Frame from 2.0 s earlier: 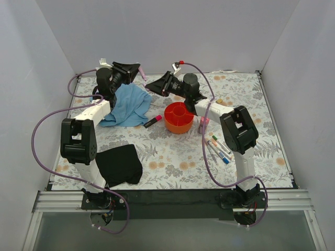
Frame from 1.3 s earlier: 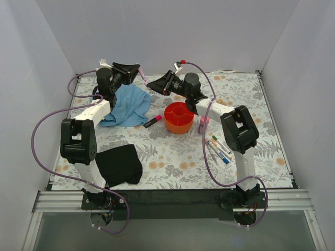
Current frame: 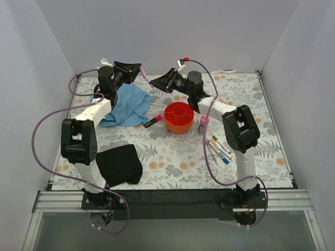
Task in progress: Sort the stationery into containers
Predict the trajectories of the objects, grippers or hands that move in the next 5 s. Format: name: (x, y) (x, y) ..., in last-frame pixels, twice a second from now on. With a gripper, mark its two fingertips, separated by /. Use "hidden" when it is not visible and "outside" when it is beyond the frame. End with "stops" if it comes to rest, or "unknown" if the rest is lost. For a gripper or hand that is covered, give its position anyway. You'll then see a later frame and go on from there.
pink highlighter body: (143, 73) (144, 73) (144, 71) (140, 61) (139, 78) (146, 126) (154, 150) (155, 153) (155, 153) (155, 153) (158, 153)
lilac highlighter cap: (151, 84) (151, 84) (153, 84) (160, 82) (163, 100) (168, 135) (176, 140) (179, 135) (184, 132) (186, 130) (190, 128)
robot's left gripper: (140, 68)/(140, 64) (141, 67)/(141, 63) (140, 67)/(141, 64) (140, 57)/(141, 55) (133, 77)/(135, 75) (144, 130)/(146, 126) (150, 146)/(155, 138) (142, 105)/(148, 112) (140, 150)/(140, 150) (149, 156)/(149, 157) (153, 158)/(153, 159)
robot's right gripper: (151, 81)/(152, 83) (150, 82)/(151, 83) (152, 84)/(153, 85) (161, 76)/(163, 76) (169, 92)/(170, 89) (169, 138)/(171, 136) (176, 142)/(179, 140) (179, 138)/(181, 135) (184, 134)/(186, 130) (186, 132)/(188, 129) (190, 130)/(192, 126)

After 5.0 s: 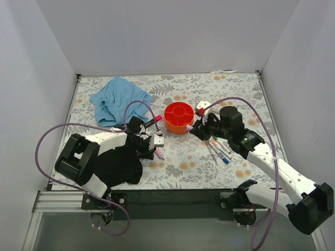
lilac highlighter cap: (190, 128) (194, 128) (194, 128) (195, 130) (195, 131) (195, 131) (195, 132) (195, 134) (195, 135) (192, 140) (186, 153)
robot's left gripper: (153, 159)/(153, 159) (157, 144)/(156, 153) (154, 137)/(151, 148) (153, 145)/(150, 155) (156, 147)/(153, 155) (158, 151)/(157, 158) (161, 150)/(161, 157) (160, 151)/(161, 158) (159, 154)/(160, 158) (156, 156)/(157, 161) (160, 152)/(161, 156)
robot's right gripper: (190, 130)/(192, 126) (193, 129)/(196, 126) (194, 131)/(196, 127) (195, 132)/(198, 129) (195, 133)/(197, 130) (195, 133)/(198, 130) (195, 135)/(198, 132) (195, 135)/(198, 132) (195, 136)/(198, 133) (192, 137)/(194, 133) (186, 158)/(186, 154)

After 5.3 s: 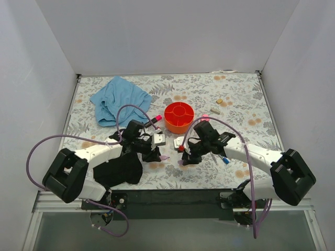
pink highlighter body: (161, 158) (163, 162) (165, 163) (164, 155) (163, 143) (159, 151) (155, 155) (154, 157) (156, 156) (158, 156) (160, 157)
lilac highlighter cap: (182, 162) (180, 159) (179, 159) (178, 158) (179, 154) (181, 157) (178, 154) (176, 153) (174, 155) stops
robot's left gripper: (161, 156)/(161, 161) (163, 161)/(164, 164) (164, 160)/(164, 164) (165, 160)/(166, 163) (162, 143)/(162, 144) (161, 154)/(161, 153) (161, 156)/(161, 153) (158, 156)/(159, 153) (160, 155)/(161, 152) (161, 156)/(161, 153) (162, 158)/(163, 155)
robot's right gripper: (183, 163)/(182, 159) (181, 160)/(180, 156) (180, 161)/(180, 157) (178, 160)/(178, 156) (179, 156)/(179, 152) (182, 153)/(182, 150) (179, 149)/(180, 147) (176, 155)/(176, 153) (176, 158)/(175, 155) (176, 158)/(175, 155) (179, 157)/(179, 153)

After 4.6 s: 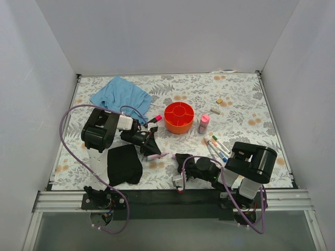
pink highlighter body: (158, 156) (161, 157) (162, 157) (162, 156) (163, 154) (163, 152) (163, 148) (163, 146) (164, 142) (165, 142) (166, 144)
lilac highlighter cap: (175, 156) (176, 156) (176, 155) (176, 153) (176, 152) (177, 150) (177, 149) (180, 144) stops
robot's left gripper: (160, 156)/(161, 153) (163, 158)/(164, 156) (165, 157)/(166, 155) (166, 157)/(166, 154) (166, 153)/(166, 151) (166, 152)/(166, 150) (167, 148)/(167, 146) (166, 147)/(167, 145) (167, 143)/(167, 141) (167, 139)/(167, 137) (168, 144)/(168, 142)
robot's right gripper: (176, 157)/(175, 154) (178, 157)/(178, 153) (177, 157)/(176, 154) (177, 155)/(177, 151) (178, 153)/(179, 149) (178, 151)/(178, 147) (177, 150)/(178, 147) (179, 148)/(180, 145) (182, 145)/(183, 142) stops

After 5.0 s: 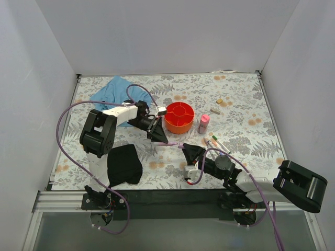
pink highlighter body: (166, 144) (166, 145) (166, 145) (165, 142) (165, 143) (166, 143) (167, 144) (167, 145) (167, 144) (166, 136) (169, 135)
lilac highlighter cap: (182, 146) (181, 146) (180, 147) (181, 143) (181, 144) (181, 145) (180, 146) (179, 146) (178, 145) (177, 137) (178, 140)
robot's left gripper: (168, 144)/(168, 142) (168, 144)/(168, 142) (169, 146)/(169, 143) (167, 143)/(168, 141) (167, 143)/(168, 140) (168, 143)/(168, 141) (169, 145)/(169, 143) (171, 145)/(171, 143) (170, 145)/(171, 143) (170, 136)/(171, 133) (178, 133)/(178, 131)
robot's right gripper: (182, 148)/(183, 144) (181, 147)/(182, 144) (180, 148)/(181, 145) (182, 145)/(183, 141) (181, 146)/(182, 143) (181, 147)/(182, 143) (181, 147)/(182, 144) (180, 148)/(180, 145) (178, 148)/(179, 144) (177, 139)/(178, 136) (165, 148)/(165, 148)

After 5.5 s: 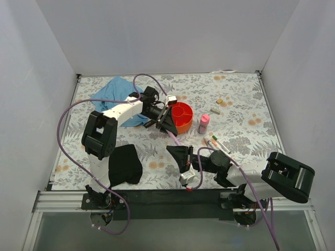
pink highlighter body: (171, 135) (170, 142) (168, 150) (167, 152) (167, 152) (168, 151) (168, 152) (167, 151) (165, 149) (163, 149) (161, 149)
lilac highlighter cap: (178, 143) (180, 151) (179, 161) (179, 162) (179, 162) (179, 162) (177, 161) (175, 160) (174, 159) (172, 160) (172, 161)
robot's left gripper: (177, 135)/(178, 133) (175, 132)/(175, 132) (160, 132)/(161, 133) (152, 138)/(151, 151) (160, 137)/(158, 147) (165, 143)/(163, 151) (165, 149)/(163, 153) (164, 149)/(162, 153) (160, 146)/(159, 150) (158, 146)/(158, 150) (154, 146)/(153, 150)
robot's right gripper: (166, 146)/(166, 146) (168, 143)/(168, 143) (179, 131)/(183, 124) (177, 162)/(178, 155) (179, 164)/(182, 159) (180, 165)/(183, 160) (178, 166)/(181, 162) (178, 164)/(181, 160) (172, 161)/(176, 155) (171, 163)/(174, 158) (171, 165)/(174, 160)

